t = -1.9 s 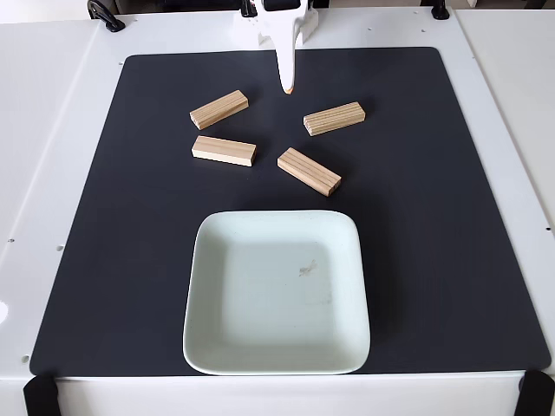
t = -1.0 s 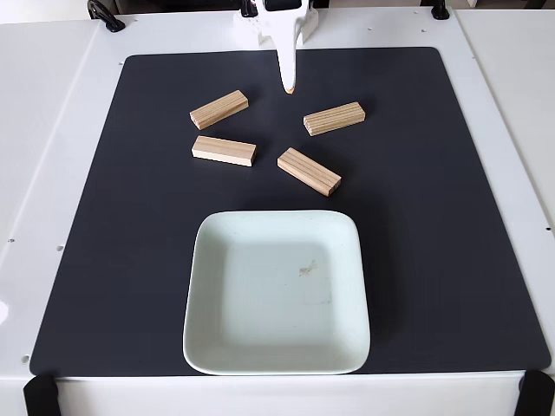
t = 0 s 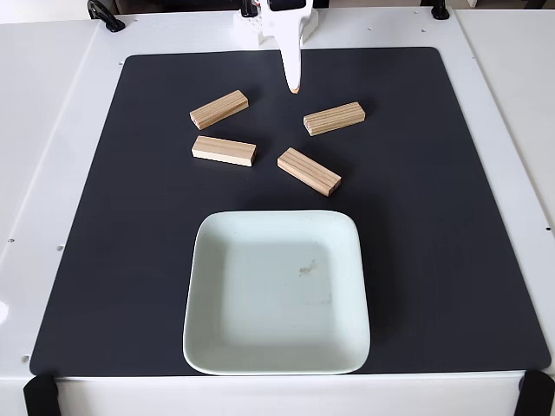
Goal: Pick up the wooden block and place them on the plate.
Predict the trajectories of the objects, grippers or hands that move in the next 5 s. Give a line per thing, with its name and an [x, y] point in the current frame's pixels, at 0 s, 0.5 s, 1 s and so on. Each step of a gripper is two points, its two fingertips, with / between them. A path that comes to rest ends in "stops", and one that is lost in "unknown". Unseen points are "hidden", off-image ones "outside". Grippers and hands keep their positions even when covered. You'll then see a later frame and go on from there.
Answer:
gripper: [294, 96]/[294, 96] [295, 86]/[295, 86] [314, 39]/[314, 39] [328, 57]/[328, 57] [328, 107]/[328, 107] [332, 110]/[310, 135] [322, 121]/[295, 156] [319, 135]/[291, 170] [322, 149]/[294, 184] [321, 154]/[293, 190] [317, 163]/[300, 184]

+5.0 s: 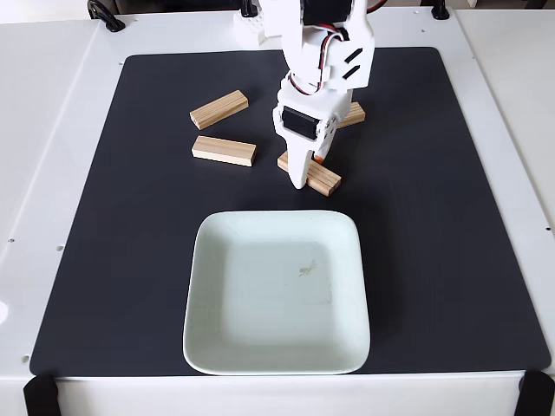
wooden block: [309, 172] [310, 169] [315, 93] [316, 2] [273, 201] [264, 319] [272, 315] [281, 314] [295, 325] [294, 318] [294, 318]
gripper: [317, 163]/[300, 184] [312, 157]/[305, 166] [319, 98]/[315, 104] [315, 20]/[317, 2] [277, 204]/[276, 199] [268, 324]/[267, 329] [274, 322]/[274, 328] [282, 318]/[282, 325] [295, 316]/[297, 332] [285, 287]/[286, 295] [284, 151]/[284, 150]

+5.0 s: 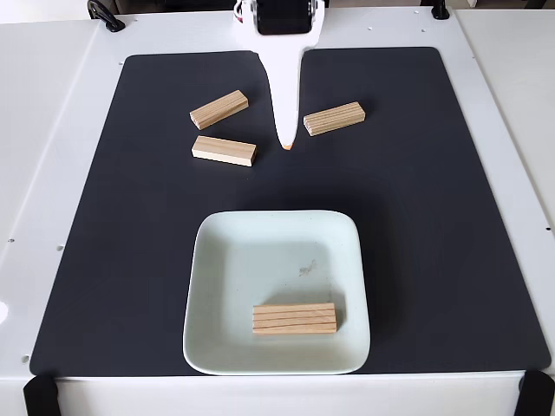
wooden block: [224, 151] [224, 151] [224, 151] [224, 151] [224, 151] [224, 151] [224, 151] [224, 151] [224, 150] [224, 148] [226, 114]
gripper: [284, 151]/[284, 150] [278, 112]/[278, 112] [240, 92]/[240, 92] [215, 127]/[215, 127] [226, 135]/[226, 135] [231, 129]/[214, 172] [235, 135]/[221, 172] [233, 142]/[218, 179] [233, 143]/[223, 168] [232, 142]/[228, 153] [227, 121]/[222, 130]

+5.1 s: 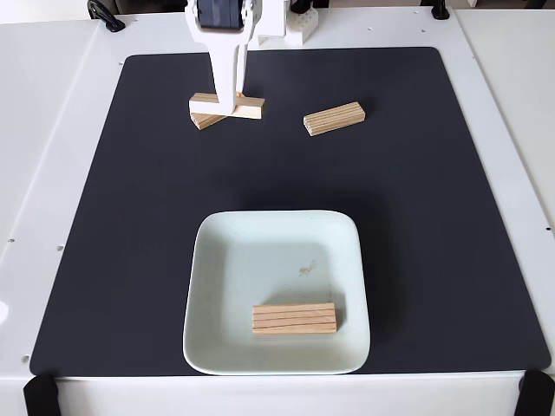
wooden block: [226, 106] [254, 177] [264, 290] [271, 323] [274, 320] [276, 322] [276, 329] stops
gripper: [233, 108]/[229, 115] [256, 174]/[254, 174] [270, 302]/[269, 306] [278, 327]/[278, 332] [279, 320]/[279, 326] [285, 320]/[285, 326] [284, 321]/[285, 337] [294, 293]/[296, 306] [306, 179]/[306, 179] [327, 112]/[327, 112] [332, 60]/[333, 60]

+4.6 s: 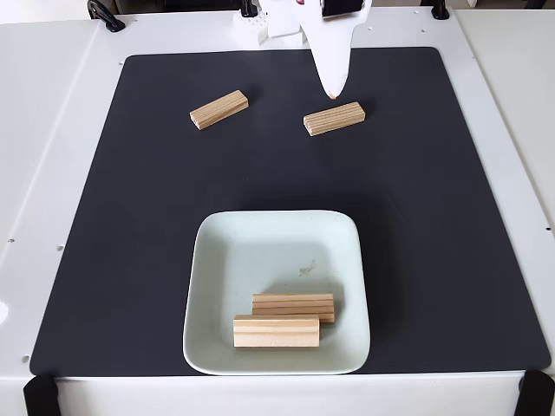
wooden block: [334, 119] [334, 119] [334, 119] [334, 119] [334, 119] [334, 120] [334, 119] [334, 111] [332, 89] [295, 117] [239, 215]
gripper: [333, 98]/[333, 99] [329, 65]/[330, 65] [321, 85]/[323, 87] [318, 95]/[336, 122] [322, 110]/[339, 136] [321, 114]/[338, 139] [320, 111]/[336, 136] [321, 111]/[327, 120] [328, 86]/[335, 91] [291, 115]/[294, 116] [230, 225]/[227, 231]

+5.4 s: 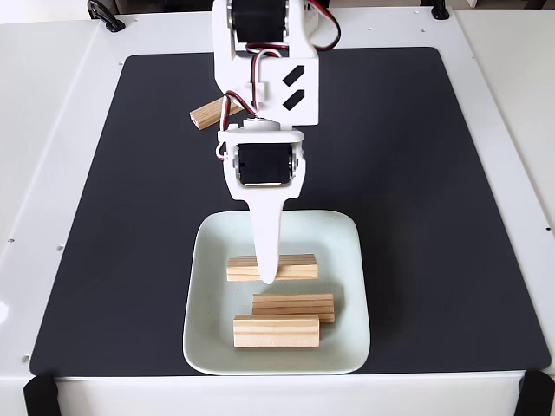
wooden block: [272, 267] [281, 266] [290, 265] [291, 273] [288, 287] [285, 298] stops
gripper: [264, 271]/[264, 279] [287, 270]/[289, 278] [287, 264]/[289, 273] [287, 273]/[289, 280] [286, 273]/[288, 282] [286, 274]/[291, 296] [284, 213]/[285, 217] [285, 116]/[285, 117] [260, 78]/[261, 78] [217, 25]/[217, 25] [193, 44]/[193, 45]

